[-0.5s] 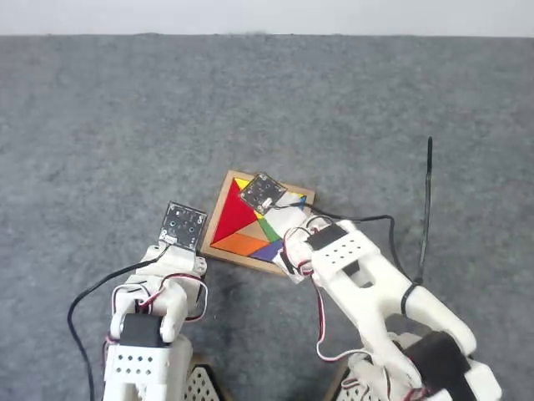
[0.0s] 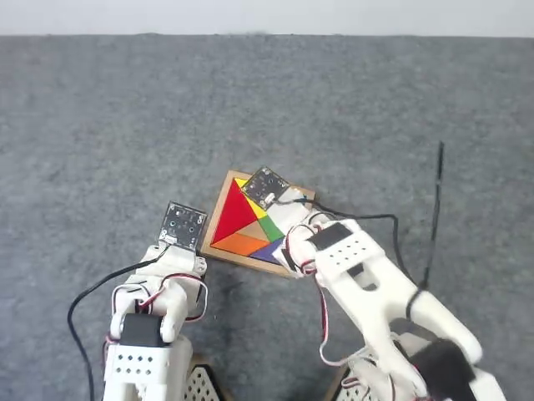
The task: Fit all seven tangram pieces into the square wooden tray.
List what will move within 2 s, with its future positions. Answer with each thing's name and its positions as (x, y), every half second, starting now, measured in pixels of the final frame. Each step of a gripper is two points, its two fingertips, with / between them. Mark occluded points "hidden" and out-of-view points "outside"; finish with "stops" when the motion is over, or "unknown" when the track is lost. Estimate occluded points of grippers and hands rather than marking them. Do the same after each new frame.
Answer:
right gripper: (274, 206)/(268, 211) (315, 216)/(309, 221) (346, 233)/(338, 236) (363, 245)/(355, 247) (363, 245)/(355, 247)

